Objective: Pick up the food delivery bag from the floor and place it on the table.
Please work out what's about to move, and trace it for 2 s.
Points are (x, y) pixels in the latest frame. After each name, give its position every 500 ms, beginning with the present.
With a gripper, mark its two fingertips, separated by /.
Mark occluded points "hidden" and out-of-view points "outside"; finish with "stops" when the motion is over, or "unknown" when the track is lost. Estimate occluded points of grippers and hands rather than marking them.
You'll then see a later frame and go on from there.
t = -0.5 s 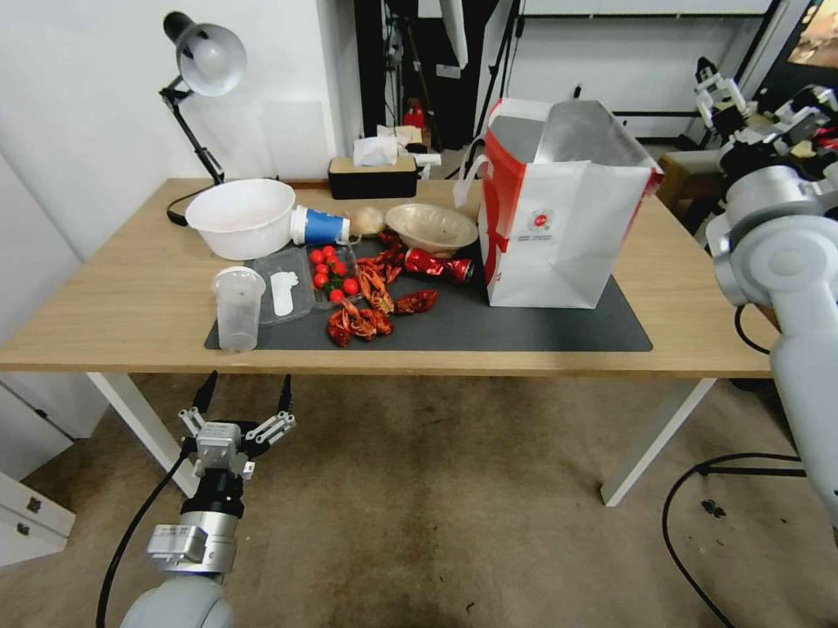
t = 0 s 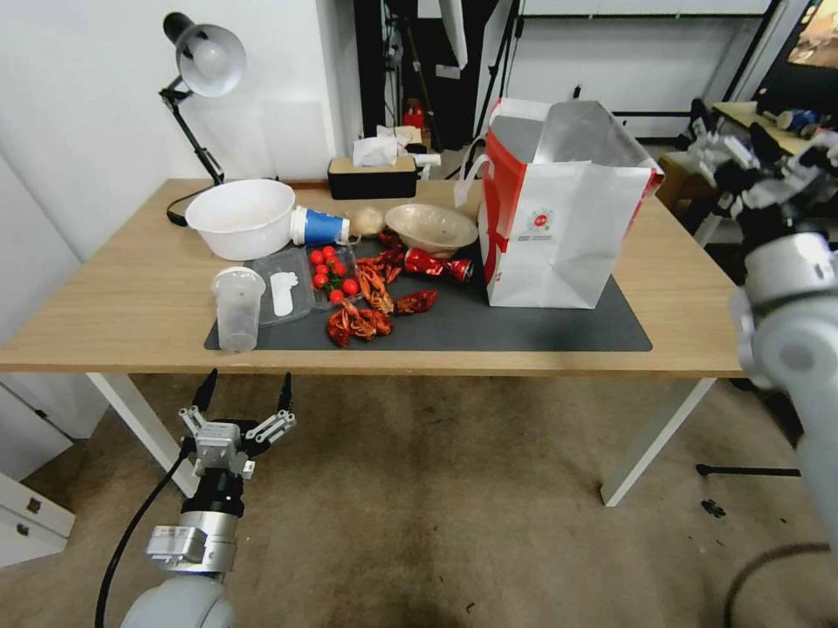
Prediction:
robot's right gripper: (757, 128)/(699, 108) (732, 207)/(656, 210) (692, 302)/(617, 303) (649, 385)/(584, 382) (642, 392)/(577, 389)

